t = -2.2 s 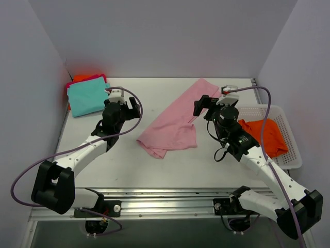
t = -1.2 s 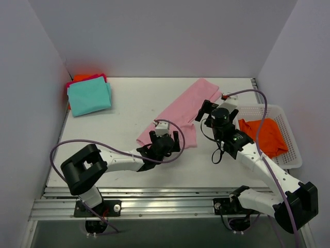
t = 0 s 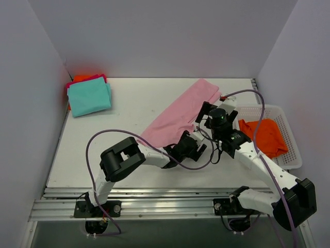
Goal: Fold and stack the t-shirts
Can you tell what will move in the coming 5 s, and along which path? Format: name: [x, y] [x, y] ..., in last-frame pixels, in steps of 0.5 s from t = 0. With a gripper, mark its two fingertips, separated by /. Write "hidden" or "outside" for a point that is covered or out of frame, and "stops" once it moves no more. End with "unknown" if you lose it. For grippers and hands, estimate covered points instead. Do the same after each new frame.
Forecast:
pink t-shirt: [178, 120] [177, 120] [170, 123] [163, 128] [161, 129] [161, 129] [161, 129] [161, 129] [161, 128] [170, 121] [173, 122]
robot's left gripper: [189, 141]/[200, 150] [191, 144]/[191, 144] [157, 140]/[157, 140] [131, 131]/[131, 131] [136, 110]/[136, 110] [140, 111]/[140, 111] [140, 110]/[140, 110] [139, 110]/[139, 110] [137, 109]/[137, 109] [125, 96]/[125, 96] [115, 92]/[115, 92]
robot's right gripper: [201, 113]/[218, 118] [200, 115]/[217, 120] [196, 97]/[211, 103] [201, 92]/[215, 98] [205, 107]/[218, 115] [210, 107]/[215, 111] [210, 109]/[215, 113] [212, 112]/[213, 112] [213, 110]/[213, 110] [217, 79]/[217, 79] [275, 83]/[275, 83]

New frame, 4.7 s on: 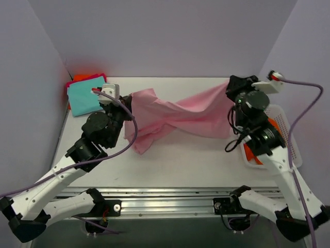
pink t-shirt: [178, 115] [168, 129] [190, 152] [174, 146] [167, 133] [166, 129] stops
robot's left gripper: [130, 96]/[130, 96] [82, 88]/[82, 88] [115, 87]/[115, 87] [132, 89]/[132, 89] [131, 73]/[144, 74] [114, 64]/[130, 63] [137, 125]/[155, 124] [130, 139]/[149, 137] [118, 173]/[136, 168] [121, 182]/[136, 175] [127, 181]/[137, 177]
robot's right gripper: [232, 77]/[232, 77] [299, 84]/[299, 84] [260, 59]/[260, 59] [214, 86]/[214, 86] [201, 83]/[212, 90] [215, 71]/[229, 81] [194, 109]/[211, 116] [208, 122]/[224, 132] [210, 132]/[227, 143] stops

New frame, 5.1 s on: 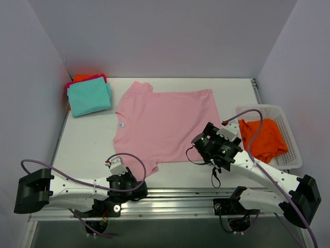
robot's left gripper: [129, 181]/[135, 178] [124, 170]/[127, 168] [121, 160]/[123, 159] [120, 166]/[134, 157] [124, 185]/[139, 178] [131, 181]/[139, 176] [131, 171]/[131, 171] [129, 157]/[130, 157] stops
robot's right gripper: [208, 133]/[225, 143] [202, 144]/[218, 153] [216, 142]/[229, 153] [216, 143]/[231, 154] [217, 141]/[231, 152] [217, 140]/[231, 151] [218, 140]/[232, 151] [218, 149]/[229, 160] [220, 156]/[225, 162] [219, 158]/[225, 163] [221, 159]/[221, 159]

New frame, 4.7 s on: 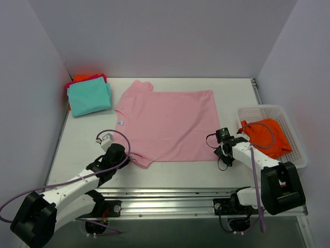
pink t-shirt: [167, 127] [167, 127] [167, 125] [167, 124] [167, 123] [167, 119] [167, 116] stops
robot's left gripper: [128, 157]/[128, 157] [127, 157]/[127, 157] [125, 157]/[125, 157] [125, 152]/[125, 152] [128, 142]/[129, 142] [127, 130]/[127, 130] [129, 121]/[129, 121] [120, 108]/[132, 101] [125, 115]/[131, 111] [142, 135]/[142, 135] [146, 129]/[146, 129]
robot's right gripper: [219, 157]/[224, 161] [221, 160]/[221, 160] [220, 156]/[220, 156] [223, 147]/[223, 147] [222, 139]/[222, 139] [223, 129]/[223, 129] [217, 124]/[217, 124] [214, 105]/[225, 116] [214, 108]/[215, 108] [206, 113]/[206, 113] [209, 114]/[209, 114]

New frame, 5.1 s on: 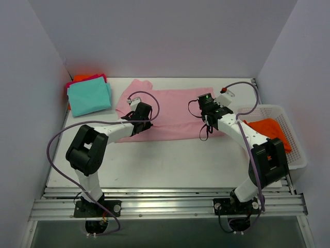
robot's left gripper: [147, 125]/[147, 125] [148, 109]/[148, 109] [127, 83]/[140, 77] [117, 75]/[131, 71] [124, 85]/[135, 80] [127, 83]/[137, 77] [135, 83]/[141, 80] [137, 82]/[137, 82] [132, 84]/[139, 80] [133, 86]/[144, 82] [126, 85]/[138, 83]
robot's right gripper: [209, 114]/[209, 114] [210, 114]/[210, 114] [199, 96]/[212, 104] [182, 92]/[197, 94] [186, 86]/[201, 89] [190, 80]/[206, 82] [193, 82]/[208, 86] [192, 82]/[207, 85] stops

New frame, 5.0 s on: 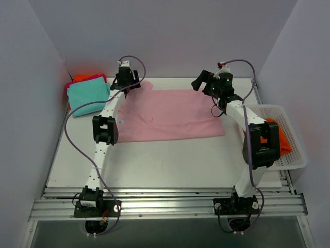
robot's left gripper: [127, 85]/[138, 83] [124, 83]/[134, 82] [128, 88]/[138, 88] [130, 89]/[130, 89] [132, 89]/[132, 89] [133, 86]/[133, 86] [132, 89]/[132, 89] [132, 88]/[132, 88] [132, 88]/[132, 88] [130, 78]/[130, 78] [129, 98]/[129, 98]
robot's right gripper: [192, 83]/[205, 87] [192, 82]/[204, 87] [195, 83]/[207, 88] [197, 81]/[207, 86] [198, 81]/[209, 87] [207, 88]/[220, 95] [206, 84]/[218, 91] [204, 86]/[205, 87] [204, 87]/[204, 87] [207, 84]/[207, 84] [213, 103]/[213, 103]

